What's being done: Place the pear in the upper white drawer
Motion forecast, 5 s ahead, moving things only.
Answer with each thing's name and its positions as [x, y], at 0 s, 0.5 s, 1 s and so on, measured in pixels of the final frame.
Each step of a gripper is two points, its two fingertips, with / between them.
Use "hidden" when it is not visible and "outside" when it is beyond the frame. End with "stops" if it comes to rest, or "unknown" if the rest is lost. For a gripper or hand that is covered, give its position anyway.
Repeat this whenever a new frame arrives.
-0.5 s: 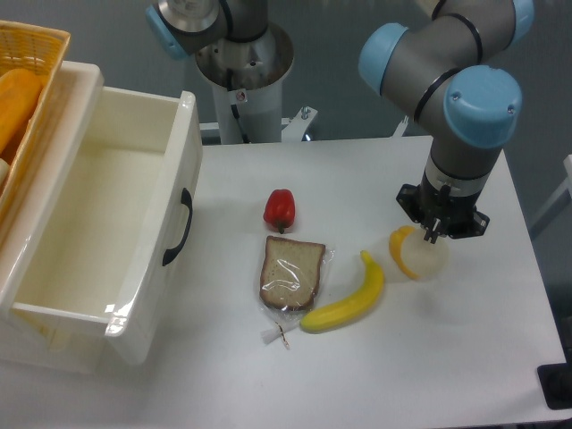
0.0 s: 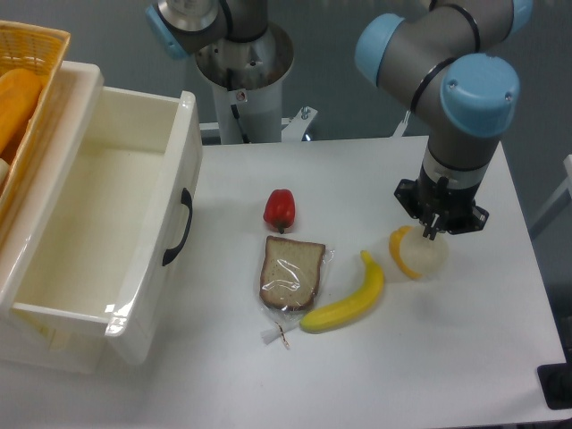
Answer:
pale yellow pear: [424, 253] [385, 236] [346, 220] [235, 185] [143, 175] [121, 191] [107, 209] [110, 218] [111, 220] [114, 228] [117, 233]
gripper: [431, 233]/[431, 233] [409, 211]/[409, 211] [356, 189]/[356, 189] [237, 143]/[237, 143] [134, 135]/[134, 135] [108, 156]/[108, 156] [104, 181]/[104, 181] [109, 196]/[109, 196] [108, 199]/[108, 199] [115, 207]/[101, 194] [113, 203]/[95, 187]

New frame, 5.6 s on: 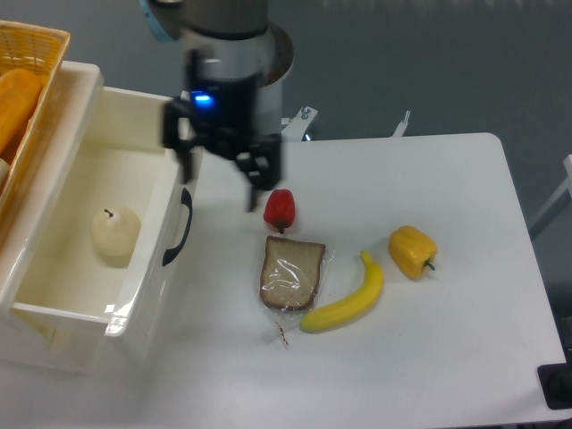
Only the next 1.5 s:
gripper: [252, 207]/[193, 182] [371, 208]/[306, 195] [408, 234]/[355, 218] [426, 269]/[377, 247]

